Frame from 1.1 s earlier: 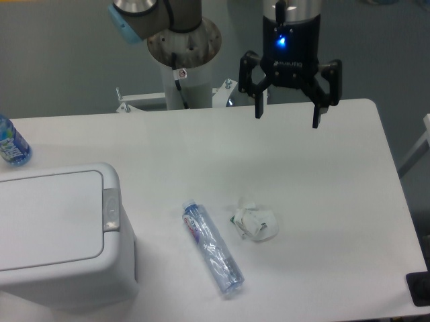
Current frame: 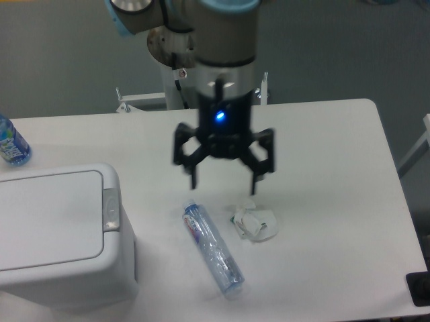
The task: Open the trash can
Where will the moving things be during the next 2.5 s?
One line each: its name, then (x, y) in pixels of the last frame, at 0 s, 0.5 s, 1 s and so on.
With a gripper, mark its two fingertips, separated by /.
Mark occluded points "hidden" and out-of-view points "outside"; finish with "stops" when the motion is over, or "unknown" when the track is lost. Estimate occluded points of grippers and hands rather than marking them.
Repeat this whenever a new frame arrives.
gripper: (253, 192)/(198, 189) (186, 215)/(130, 209) (172, 223)/(118, 214) (170, 227)/(116, 218) (170, 229)/(117, 220) (172, 230)/(117, 220)

